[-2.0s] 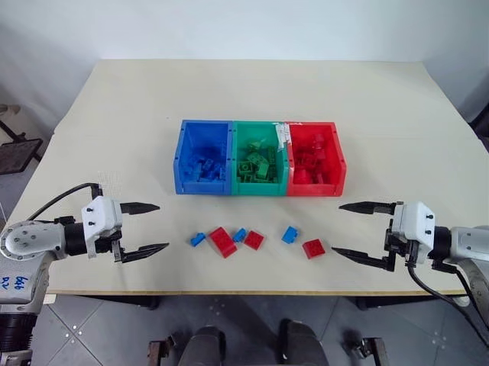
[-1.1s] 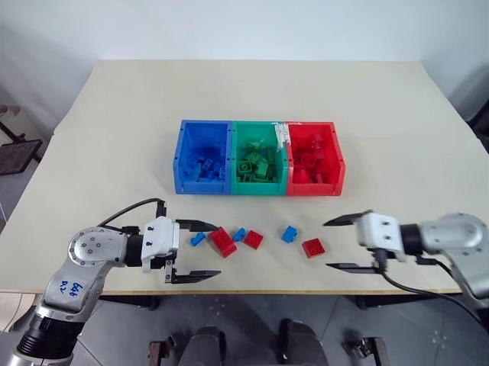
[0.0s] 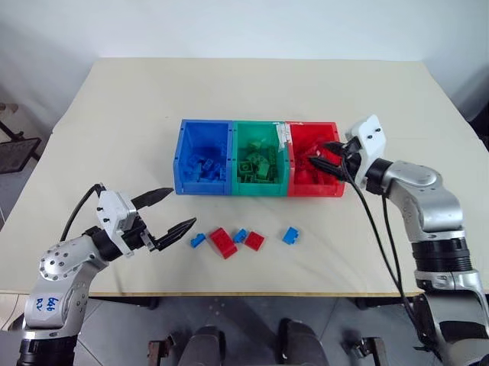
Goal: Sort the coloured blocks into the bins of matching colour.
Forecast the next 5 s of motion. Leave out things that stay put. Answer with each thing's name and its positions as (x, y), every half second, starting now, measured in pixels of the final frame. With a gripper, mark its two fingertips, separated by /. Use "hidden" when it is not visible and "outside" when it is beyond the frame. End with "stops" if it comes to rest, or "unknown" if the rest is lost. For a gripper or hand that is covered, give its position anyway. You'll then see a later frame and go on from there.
blue square block: (290, 236) (295, 236) (287, 234) (293, 236) (265, 208) (206, 161) (202, 169) (206, 169) (208, 169) stops
small red square block: (254, 241) (258, 241) (251, 239) (257, 240) (253, 240) (248, 241) (247, 241) (250, 240) (251, 240) (259, 228) (276, 202)
left gripper: (174, 189)/(196, 218) (185, 198)/(199, 234) (217, 213)/(221, 255) (209, 214)/(214, 255) (189, 207)/(202, 243) (154, 201)/(180, 226) (164, 198)/(184, 230) (172, 200)/(186, 235) (177, 207)/(188, 243) (182, 211)/(194, 249) (183, 208)/(195, 245)
right gripper: (322, 144)/(308, 158) (349, 191)/(330, 223) (334, 211)/(326, 248) (294, 220)/(286, 243) (268, 198)/(259, 212) (209, 146)/(197, 158) (251, 143)/(240, 188) (295, 191)/(290, 232) (279, 215)/(275, 249) (259, 214)/(255, 236) (279, 202)/(276, 223)

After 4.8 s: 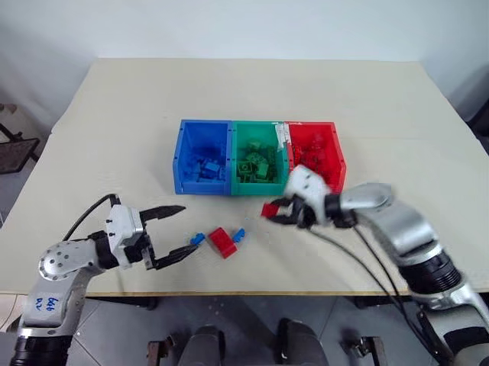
small red square block: (270, 210) (285, 190) (301, 169) (308, 161) stops
narrow blue block: (238, 236) (239, 236) (239, 236) (240, 235) (241, 235) (244, 230) (223, 158) (218, 146) (217, 154) (216, 162) (216, 164)
left gripper: (186, 207)/(199, 246) (178, 209)/(188, 245) (169, 211)/(178, 245) (194, 218)/(206, 247) (233, 227)/(248, 249) (240, 228)/(244, 236) (217, 161)/(225, 169) (214, 143)/(223, 149) (205, 175)/(211, 196) (196, 207)/(199, 243) (217, 225)/(215, 253)
right gripper: (270, 202)/(267, 218) (292, 203)/(289, 230) (313, 203)/(311, 242) (322, 212)/(320, 255) (322, 224)/(318, 266) (321, 228)/(317, 270) (328, 213)/(315, 253) (334, 176)/(312, 213) (323, 194)/(309, 233) (312, 212)/(306, 253) (320, 230)/(315, 271)

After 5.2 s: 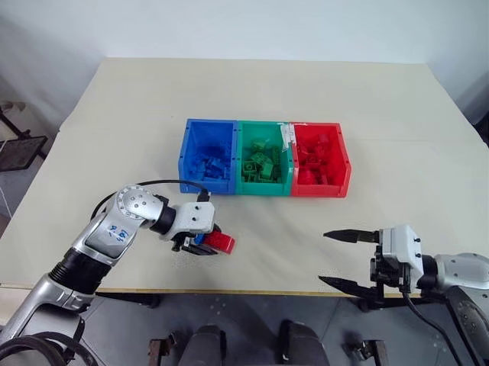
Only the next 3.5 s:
large red rectangular block: (219, 241) (268, 188) (325, 133) (313, 170) (317, 171) (322, 172) (319, 172) (323, 172)
narrow blue block: (199, 237) (201, 237) hidden (193, 240) (197, 238) (200, 236) (197, 237) (206, 217)
left gripper: (221, 231)/(219, 252) (263, 180)/(267, 201) (316, 126)/(329, 143) (256, 124)/(270, 157) (222, 167)/(237, 198) (189, 210)/(204, 239) (196, 227)/(206, 239) (206, 212)/(211, 217)
right gripper: (322, 235)/(318, 276) (341, 220)/(326, 259) (396, 194)/(358, 213) (348, 191)/(322, 223) (329, 209)/(315, 246) (310, 226)/(308, 268) (314, 228)/(309, 270) (322, 207)/(309, 246)

